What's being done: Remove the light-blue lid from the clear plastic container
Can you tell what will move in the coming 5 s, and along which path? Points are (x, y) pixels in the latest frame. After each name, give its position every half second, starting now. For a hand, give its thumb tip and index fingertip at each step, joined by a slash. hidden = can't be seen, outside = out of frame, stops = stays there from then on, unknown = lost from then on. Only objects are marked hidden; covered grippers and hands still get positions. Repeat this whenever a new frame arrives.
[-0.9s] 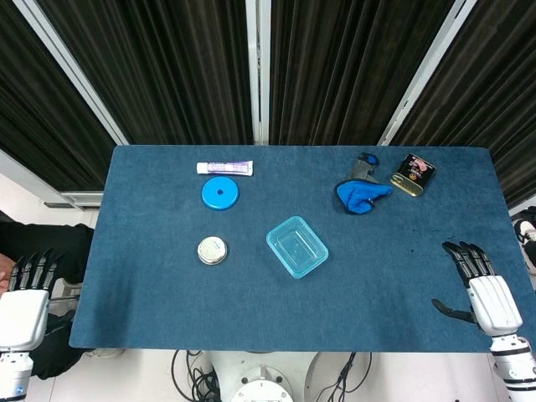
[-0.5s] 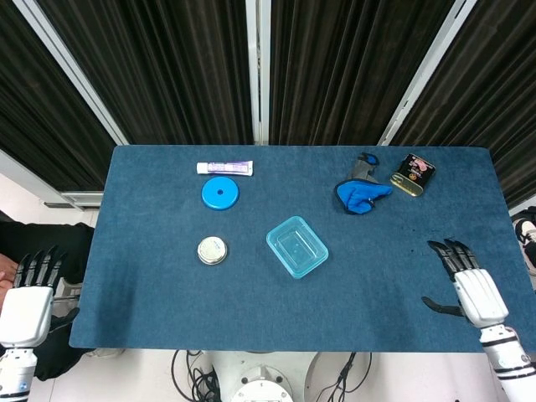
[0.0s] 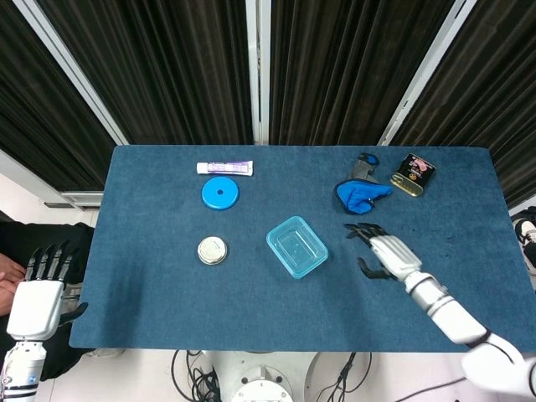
light-blue lid: (297, 246) (302, 241) (293, 247) (288, 260) (291, 262) (291, 262) (291, 262) (291, 262) (294, 260) stops
clear plastic container: (297, 248) (301, 244) (293, 249) (288, 261) (291, 263) (291, 263) (291, 263) (291, 263) (294, 261) stops
left robot hand: (87, 304)/(77, 249) (86, 301)/(76, 246) (86, 301)/(74, 245) (87, 300)/(75, 244) (135, 295)/(148, 240) (212, 293)/(245, 246) (253, 292)/(287, 245) (265, 285)/(294, 237) (269, 280)/(292, 233) stops
right robot hand: (358, 259)/(347, 237) (327, 245)/(317, 226) (302, 248)/(290, 230) (292, 259)/(278, 239) (327, 260)/(316, 215) (367, 263)/(364, 208) (377, 266)/(379, 210) (380, 269)/(383, 213) (374, 276)/(373, 222) (344, 287)/(335, 240) (320, 290)/(310, 247)

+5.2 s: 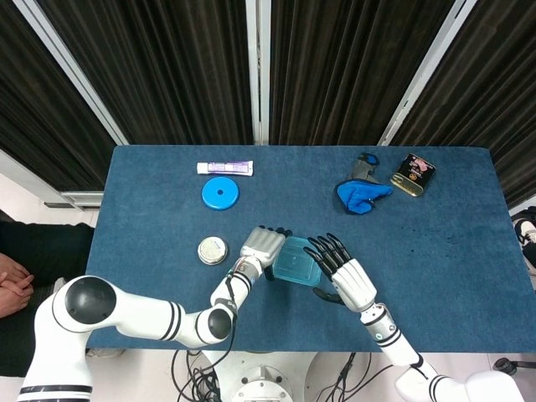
light-blue lid: (296, 260) (296, 259) (296, 258) (297, 257) (298, 257) (300, 256) (303, 256) (317, 250) (340, 243) (355, 245) (353, 249)
left robot hand: (271, 280)/(292, 232) (272, 280)/(292, 232) (271, 279)/(291, 231) (273, 279)/(291, 231) (275, 281)/(292, 232) (275, 281)/(294, 232) (274, 282)/(296, 231) (265, 272)/(285, 219) (232, 254)/(246, 198) (183, 239)/(188, 181) (106, 246)/(95, 186)
right robot hand: (313, 289)/(303, 248) (310, 288)/(300, 247) (308, 286)/(300, 243) (309, 283)/(303, 242) (311, 282)/(304, 252) (312, 280)/(311, 264) (319, 280)/(320, 271) (334, 274)/(335, 266) (360, 269)/(357, 247) (372, 268)/(364, 213) (408, 260)/(412, 208)

